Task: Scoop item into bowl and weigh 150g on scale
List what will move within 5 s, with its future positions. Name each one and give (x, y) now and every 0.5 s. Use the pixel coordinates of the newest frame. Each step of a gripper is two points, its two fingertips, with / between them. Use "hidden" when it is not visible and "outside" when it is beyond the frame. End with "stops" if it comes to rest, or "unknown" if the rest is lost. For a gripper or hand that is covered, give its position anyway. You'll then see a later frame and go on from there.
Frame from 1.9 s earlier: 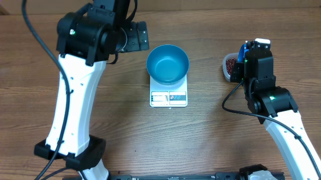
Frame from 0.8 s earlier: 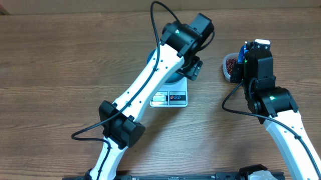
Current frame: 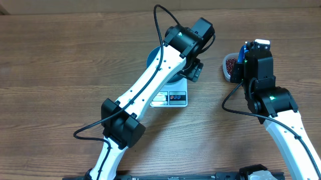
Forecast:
robot's left gripper: (168, 66)/(190, 75) (178, 72)/(178, 72) (176, 71)/(177, 71) (182, 69)/(182, 70) (182, 65)/(182, 66) (181, 67)/(181, 67) (177, 69)/(177, 69) (166, 70)/(166, 71) (167, 92)/(167, 92) (168, 98)/(168, 98) (168, 97)/(169, 97)

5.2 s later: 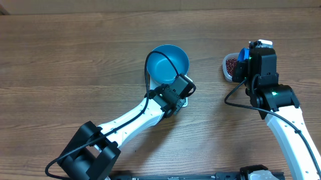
robot's left gripper: (170, 94)/(171, 95) (171, 95)/(171, 95) (172, 95)/(172, 95) (171, 96)/(172, 97) (172, 97)/(172, 97) (172, 97)/(172, 97) (172, 97)/(172, 97) (172, 97)/(172, 97) (174, 94)/(174, 94) (142, 75)/(167, 90) (135, 79)/(160, 92)

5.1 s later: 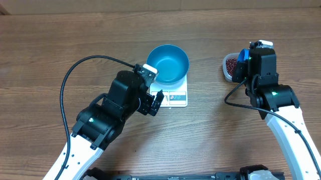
blue plastic scoop: (247, 57) (259, 53) hidden hidden hidden hidden (247, 66) (246, 67) (250, 67) (257, 66) (256, 61)
robot's right gripper: (246, 64)/(246, 64) (254, 62)/(254, 62) (258, 59)/(258, 59) (253, 67)/(253, 67) (248, 69)/(248, 69) (242, 72)/(242, 72) (246, 73)/(246, 73) (244, 74)/(244, 74) (253, 74)/(253, 74) (266, 73)/(266, 73) (265, 71)/(265, 71)

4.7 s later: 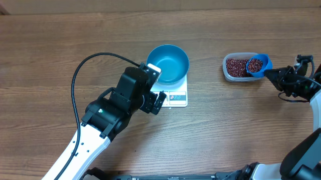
blue plastic scoop: (259, 66) (252, 51) (217, 46) (188, 51) (179, 53) (179, 53) (174, 53) (168, 54) (164, 49) (163, 48) (194, 47)
robot's right gripper: (265, 73)/(265, 73) (266, 60)/(266, 60) (220, 51)/(220, 51) (194, 57)/(194, 57) (187, 57)/(187, 57) (188, 55)/(188, 55) (183, 55)/(183, 55) (174, 55)/(174, 55) (172, 52)/(172, 52) (172, 52)/(172, 52) (175, 49)/(175, 49)

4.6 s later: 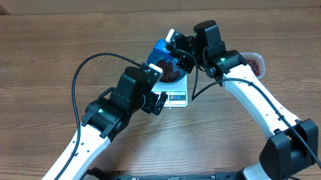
blue plastic scoop: (162, 48) (201, 47) (240, 46) (246, 53) (245, 63) (243, 68) (245, 67) (244, 66) (244, 66) (245, 65) (248, 63)
robot's right gripper: (171, 52)/(171, 52) (187, 43)/(187, 43) (246, 45)/(246, 45) (252, 57)/(252, 57) (244, 62)/(244, 62) (235, 64)/(235, 64) (248, 63)/(248, 63) (247, 67)/(247, 67) (246, 66)/(246, 66) (254, 66)/(254, 66) (260, 65)/(260, 65)

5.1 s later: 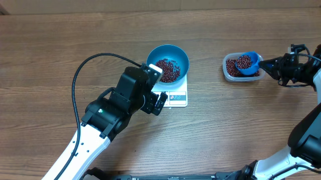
blue plastic scoop: (249, 63) (227, 56) (206, 48) (185, 41) (180, 44) (175, 55) (173, 59) (171, 57) (169, 54) (168, 50) (168, 49)
robot's right gripper: (260, 65)/(260, 65) (257, 59)/(257, 59) (237, 53)/(237, 53) (199, 43)/(199, 43) (190, 43)/(190, 43) (184, 55)/(184, 55) (177, 62)/(177, 61) (177, 60)/(177, 60) (177, 60)/(177, 60) (178, 55)/(178, 55) (179, 55)/(179, 55)

